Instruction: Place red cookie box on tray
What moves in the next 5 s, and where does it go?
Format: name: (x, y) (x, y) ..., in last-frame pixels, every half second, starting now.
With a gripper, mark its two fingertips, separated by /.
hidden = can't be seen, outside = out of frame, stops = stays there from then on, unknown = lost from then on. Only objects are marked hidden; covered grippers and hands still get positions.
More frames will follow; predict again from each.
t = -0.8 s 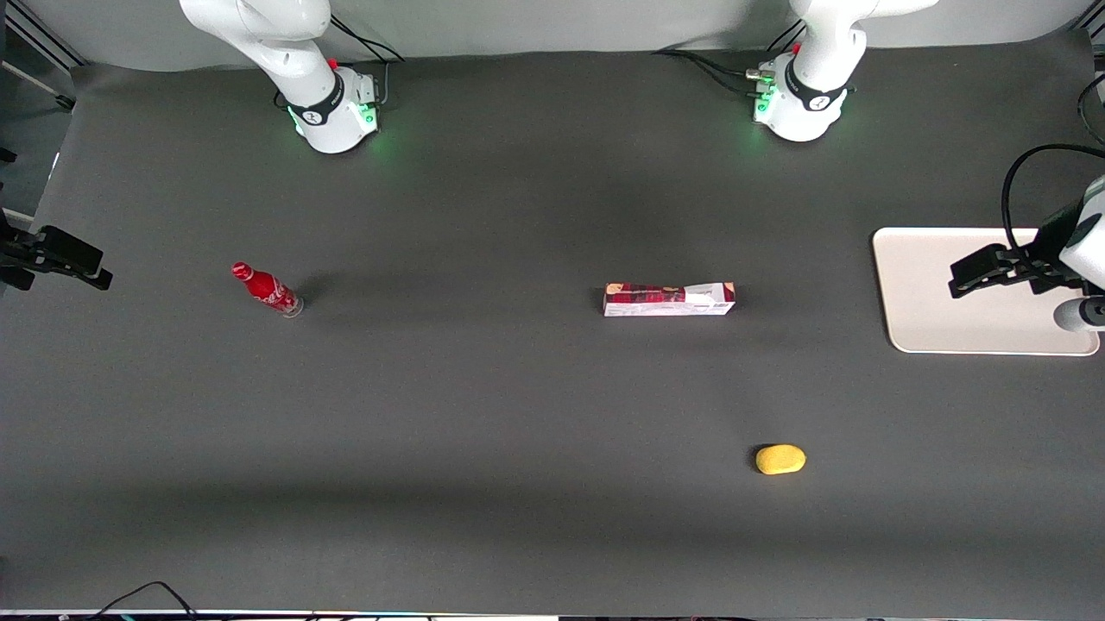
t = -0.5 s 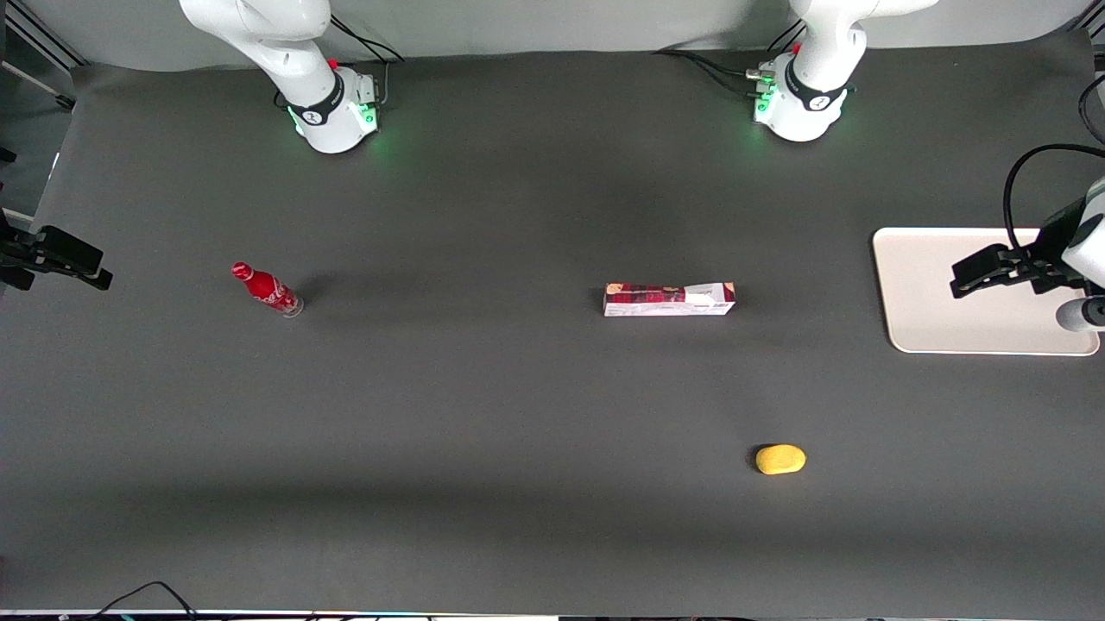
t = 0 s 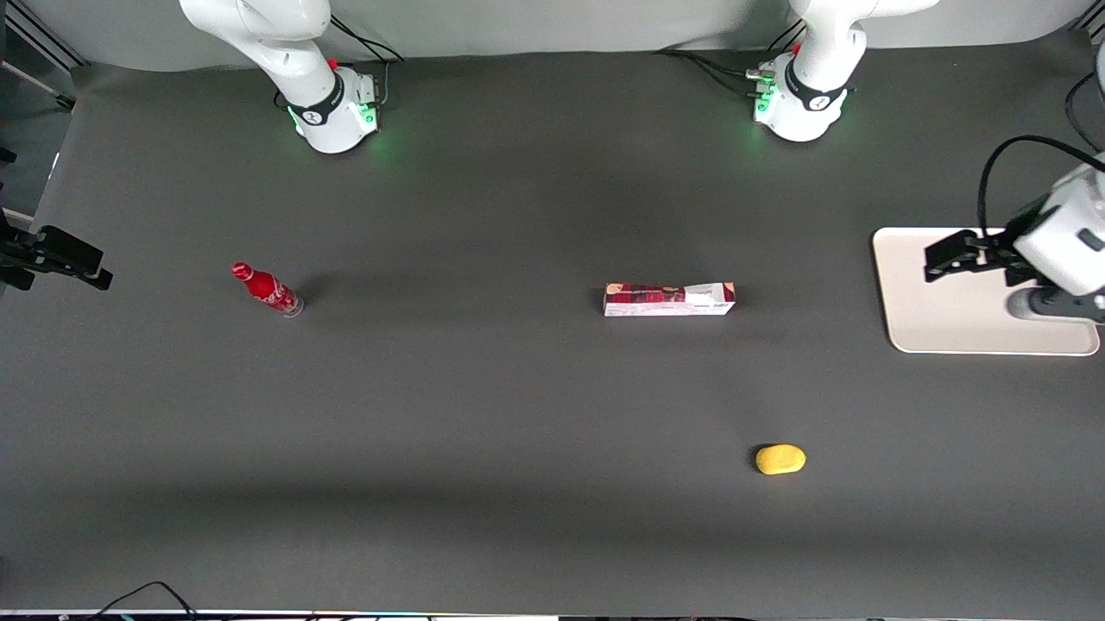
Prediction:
red cookie box: (668, 300) (668, 300) (668, 300) (668, 300) (668, 300) (668, 300) (668, 300) (668, 300) (678, 308) (691, 315) (803, 304)
gripper: (927, 274)/(1000, 278) (847, 258)/(899, 304) (788, 266)/(813, 320) (708, 260)/(721, 307) (680, 254)/(689, 297) (671, 263)/(681, 304) (662, 269)/(672, 310) (663, 282)/(671, 315) (670, 305)/(672, 310) (688, 310)/(690, 314) (806, 282)/(810, 285)

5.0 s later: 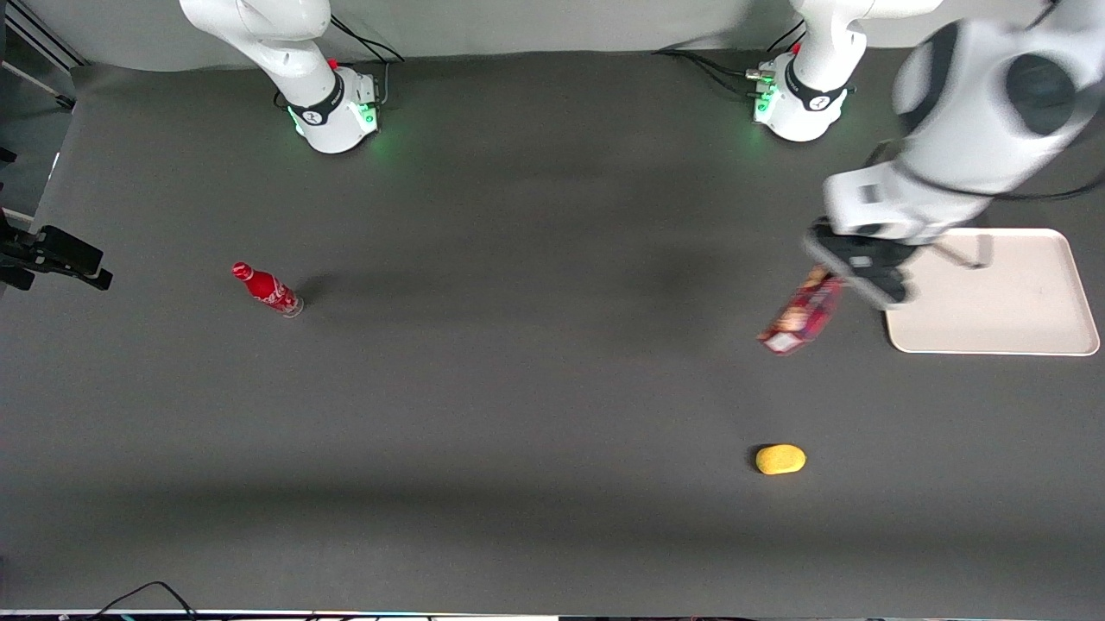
red cookie box: (810, 304) (1083, 264) hidden hidden (1097, 262) (1088, 269) (1079, 276) (1072, 279) stops
gripper: (817, 281)/(822, 284) (1081, 265)/(1088, 267) outside outside (1092, 273)/(1096, 273) (1074, 278)/(1079, 278) (1070, 278)/(1076, 278) (1061, 279)/(1097, 280) (1102, 283)/outside (1101, 289)/outside (1025, 306)/(1091, 303)

